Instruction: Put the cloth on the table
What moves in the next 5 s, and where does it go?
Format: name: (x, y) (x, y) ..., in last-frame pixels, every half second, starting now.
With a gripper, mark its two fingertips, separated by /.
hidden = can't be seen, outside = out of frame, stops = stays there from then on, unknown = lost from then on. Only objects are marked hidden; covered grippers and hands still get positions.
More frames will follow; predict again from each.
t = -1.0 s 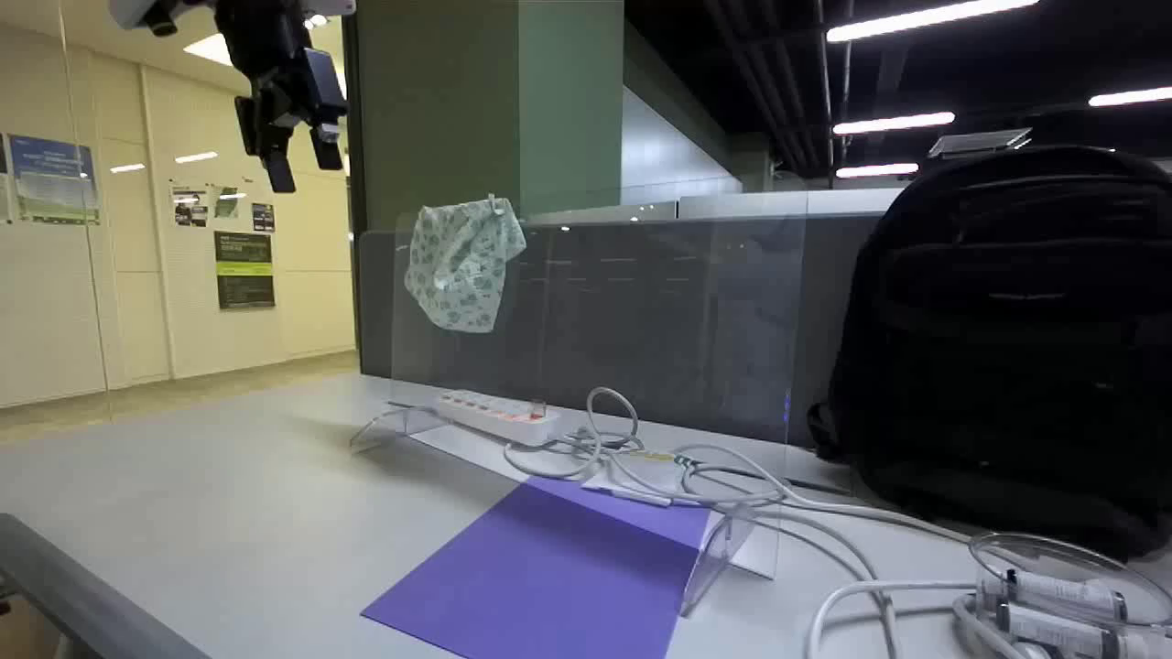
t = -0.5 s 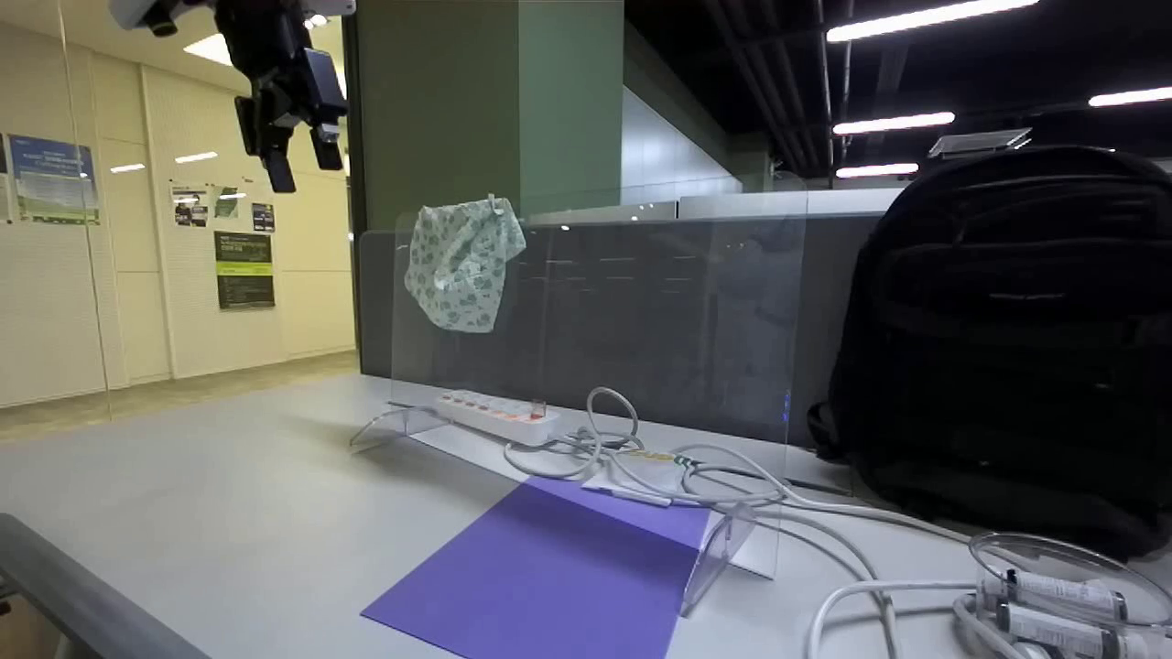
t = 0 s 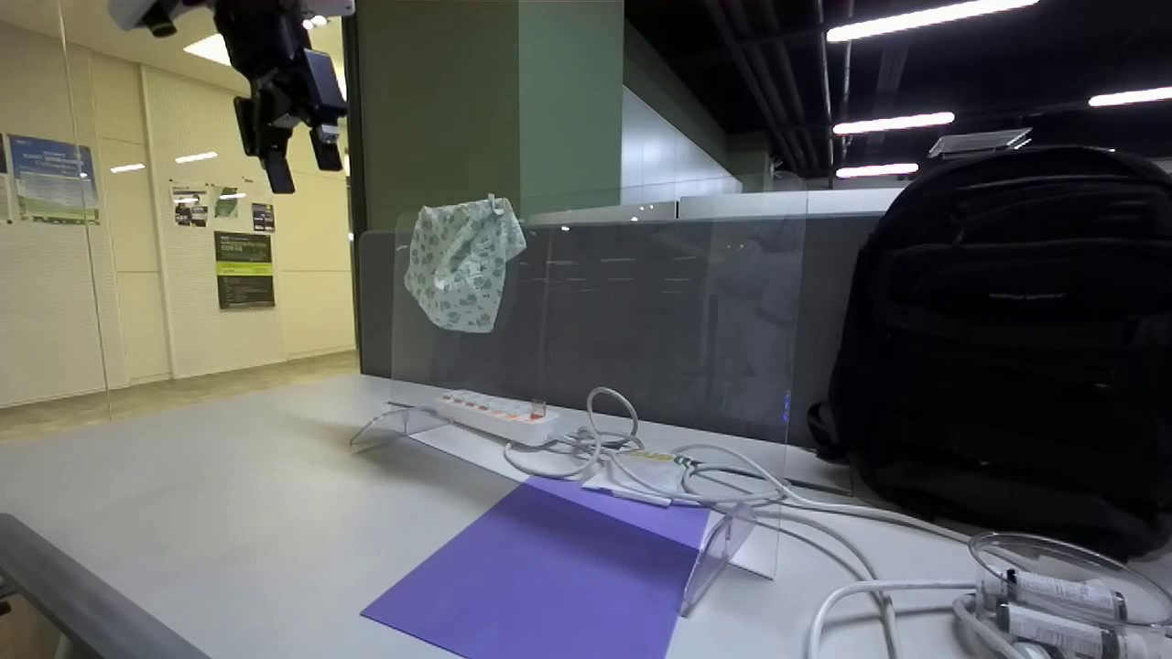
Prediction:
gripper: (332, 171)/(287, 192) (390, 205)/(342, 221) (455, 228)/(407, 237) (462, 226)/(415, 230) (466, 227)/(419, 232) (466, 227)/(421, 231) (466, 228)/(421, 232) (466, 228)/(422, 232) (482, 219)/(438, 225) (480, 241)/(445, 241) (469, 249)/(456, 247)

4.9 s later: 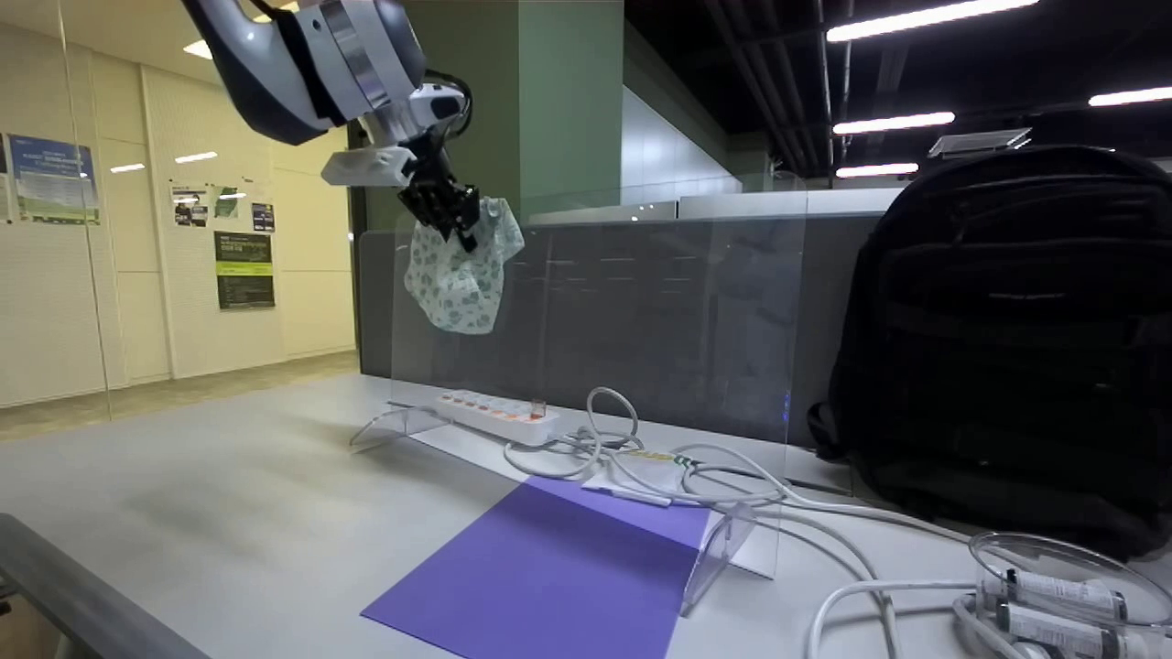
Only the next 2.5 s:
light green patterned cloth: (461, 265) (452, 272) (423, 315) (416, 372) (417, 447) (419, 502)
gripper: (472, 248)/(455, 247) (441, 257)/(440, 257) (421, 282)/(420, 282) (420, 291)/(419, 291) (430, 286)/(411, 290) (437, 271)/(400, 279)

